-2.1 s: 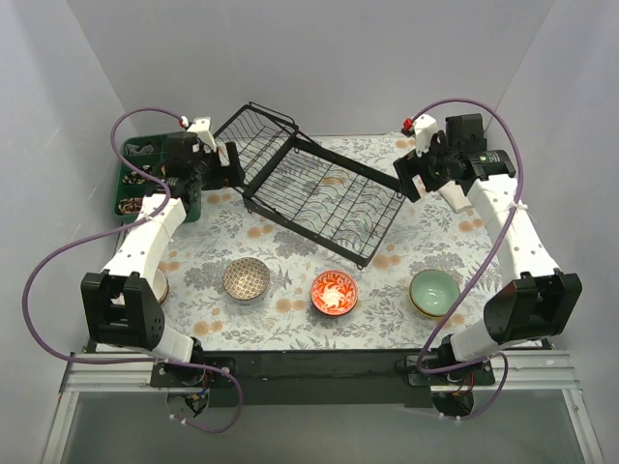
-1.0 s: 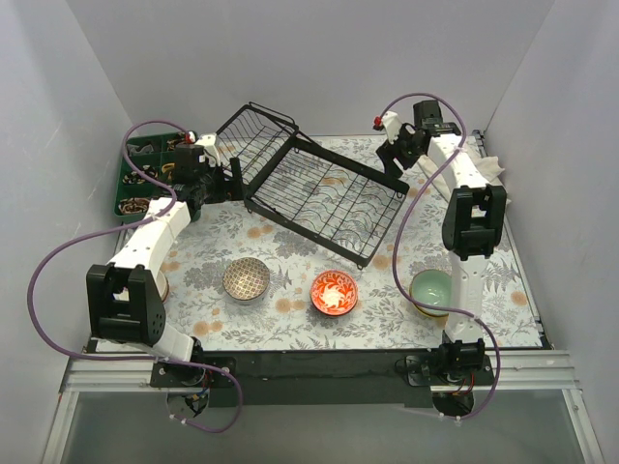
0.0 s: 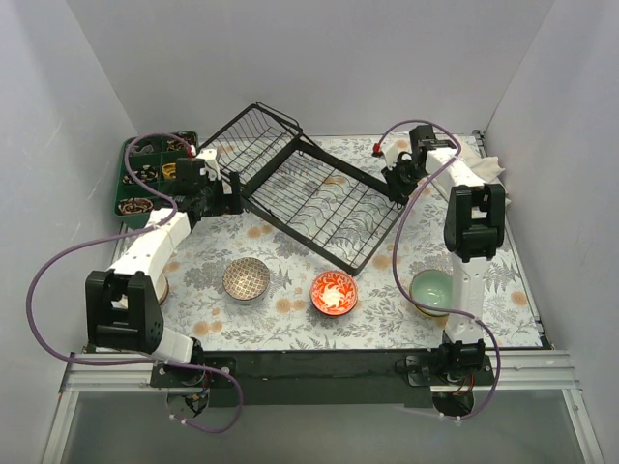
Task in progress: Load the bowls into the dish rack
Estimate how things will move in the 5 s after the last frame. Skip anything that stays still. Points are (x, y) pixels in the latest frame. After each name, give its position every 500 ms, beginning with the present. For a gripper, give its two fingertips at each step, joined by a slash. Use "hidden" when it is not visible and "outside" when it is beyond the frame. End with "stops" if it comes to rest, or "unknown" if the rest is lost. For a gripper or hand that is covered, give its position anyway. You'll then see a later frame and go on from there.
black wire dish rack: (307, 188) (319, 191) (350, 192) (354, 192) (366, 193) (382, 192) (379, 190) stops
robot's left gripper: (211, 206)/(244, 204) (210, 209)/(242, 206) (238, 188)/(251, 187) (273, 174)/(274, 174) (285, 164)/(286, 164) (314, 154)/(316, 154) (292, 160)/(306, 162) (269, 167)/(287, 167) (267, 172)/(287, 172) (262, 180)/(287, 182) (258, 172)/(286, 180)
robot's right gripper: (391, 200)/(391, 199) (411, 206)/(411, 206) (434, 216)/(434, 216) (435, 220)/(435, 220) (436, 230)/(439, 228) (441, 228)/(441, 228) (437, 226)/(437, 226) (431, 230)/(431, 230) (430, 237)/(430, 237) (425, 233)/(431, 234) (438, 226)/(453, 224)

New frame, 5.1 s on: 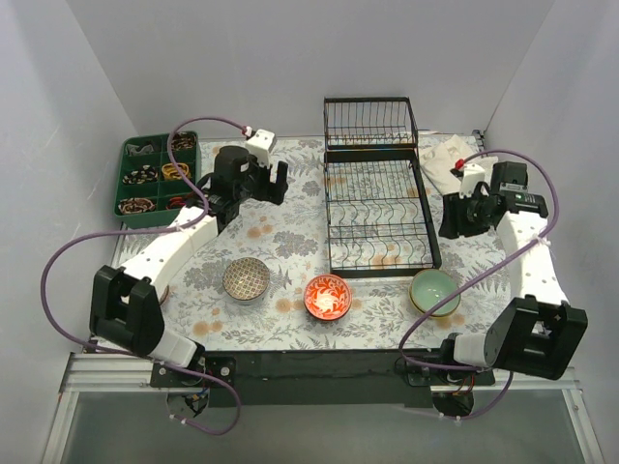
brown lattice-patterned bowl: (247, 279) (247, 279) (247, 279) (247, 279) (247, 279) (247, 280) (247, 282) (247, 279) (245, 273) (244, 268) (246, 262)
robot's left gripper: (261, 176)/(288, 186) (287, 236)/(299, 257) (253, 264)/(268, 283) (243, 269)/(262, 287) (252, 279)/(268, 292) (259, 291)/(271, 300) (265, 299)/(268, 301) (261, 289)/(263, 291) (255, 283)/(257, 285) (251, 271)/(253, 273) (253, 264)/(255, 266)
robot's right gripper: (440, 234)/(455, 230) (443, 261)/(456, 253) (439, 236)/(451, 230) (436, 233)/(449, 227) (439, 234)/(452, 228) (438, 241)/(451, 234) (438, 242)/(451, 235) (436, 242)/(449, 236) stops

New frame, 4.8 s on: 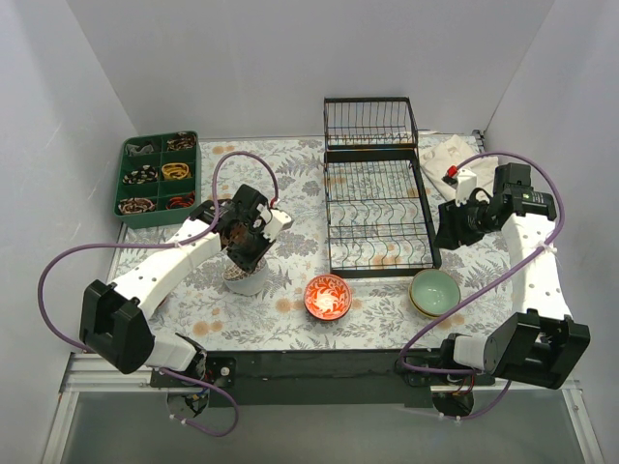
brown lattice-patterned bowl: (245, 266) (248, 255) (252, 220) (254, 208) (256, 216) (257, 227) (266, 215) (278, 196) (352, 180) (390, 183) (409, 189)
plain white bowl: (247, 276) (250, 278) (252, 288) stops
robot's left gripper: (252, 269)/(254, 271) (255, 257)/(257, 259) (260, 220)/(262, 221) (260, 208)/(262, 209) (262, 223)/(264, 225) (258, 240)/(263, 244) (260, 241)/(263, 243) (282, 214)/(284, 216) (370, 173)/(372, 175) (399, 180)/(400, 180) (413, 186)/(414, 185)
robot's right gripper: (435, 244)/(447, 238) (434, 244)/(447, 239) (434, 244)/(447, 238) (435, 243)/(447, 238) (436, 242)/(448, 237) (437, 243)/(449, 237) (436, 243)/(448, 238) (443, 241)/(455, 237) (484, 234)/(503, 234) (495, 242)/(515, 243) (493, 254)/(513, 255)

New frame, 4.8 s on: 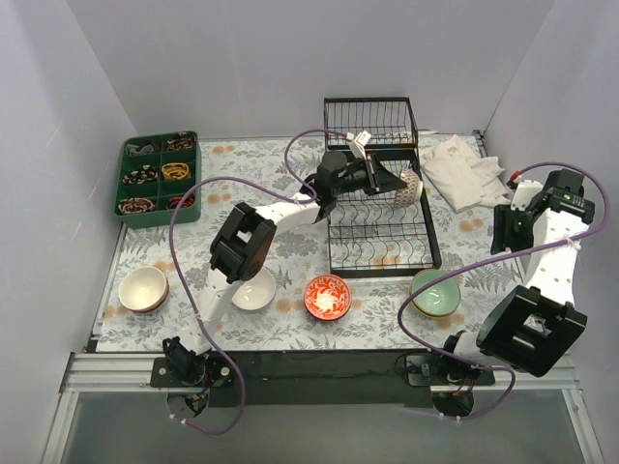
brown lattice-patterned bowl: (408, 188) (411, 192) (415, 196) stops
robot's left gripper: (406, 185)/(407, 184) (420, 190)/(422, 189) (418, 189)/(420, 188) (414, 195)/(414, 194) (405, 209)/(410, 204) (398, 204)/(409, 201) (329, 210)/(341, 225) (264, 275)/(272, 291) (259, 299)/(265, 313) (258, 306)/(261, 312) (260, 297)/(260, 299)
robot's right gripper: (493, 252)/(513, 253) (494, 255)/(514, 256) (494, 256)/(513, 257) (490, 260)/(509, 261) (487, 259)/(505, 260) (482, 253)/(500, 255) (478, 234)/(494, 236) (475, 228)/(490, 228) stops

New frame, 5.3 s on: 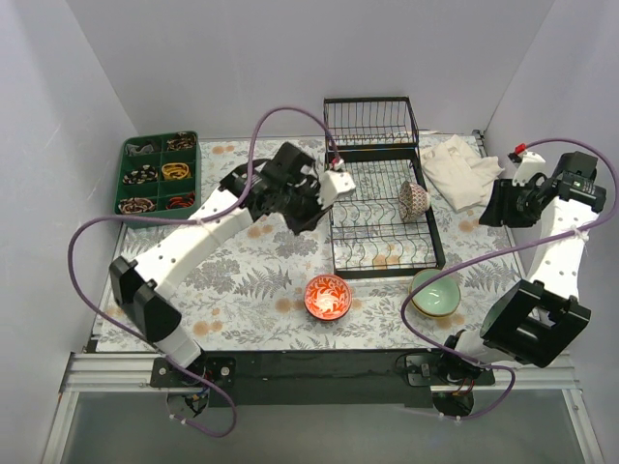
plain white bowl: hidden (376, 202) (387, 197) (392, 194) (397, 189) (395, 196) (393, 201) stops
robot's left gripper: (314, 227)/(315, 229) (379, 217)/(380, 218) (386, 202)/(386, 203) (395, 192)/(396, 192) (396, 197)/(397, 197) (396, 202)/(397, 202) (390, 205)/(393, 204) (370, 211)/(377, 211) (330, 210)/(340, 217) (328, 220)/(334, 232) (269, 253)/(275, 272)
robot's right gripper: (481, 221)/(496, 221) (497, 216)/(515, 217) (504, 229)/(523, 229) (500, 247)/(519, 248) (501, 254)/(521, 254) (499, 259)/(519, 260) (493, 261)/(512, 263) (492, 251)/(512, 252) (484, 240)/(503, 240) (480, 234)/(494, 233) (469, 237)/(483, 234)

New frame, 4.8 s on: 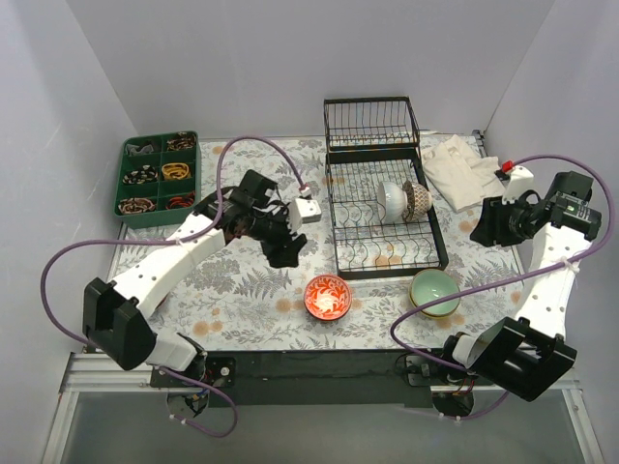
orange and white floral bowl: (328, 297) (328, 297) (328, 297) (328, 297) (328, 299) (327, 301) (327, 293) (334, 264) (362, 182) stops
robot's left gripper: (292, 247)/(298, 264) (297, 276)/(292, 302) (329, 310)/(321, 335) (328, 320)/(322, 340) (328, 324)/(323, 341) (325, 332)/(324, 337) (333, 311)/(333, 315) (339, 295)/(339, 298) (365, 187)/(366, 189) (367, 170)/(368, 169) (365, 174)/(366, 173)
robot's right gripper: (472, 236)/(486, 233) (467, 235)/(481, 231) (468, 238)/(484, 232) (464, 244)/(480, 238) (461, 242)/(476, 238) (460, 240)/(476, 236) (461, 238)/(476, 235) (461, 237)/(476, 234) (472, 234)/(487, 233) (483, 242)/(501, 242) (486, 249)/(504, 249)

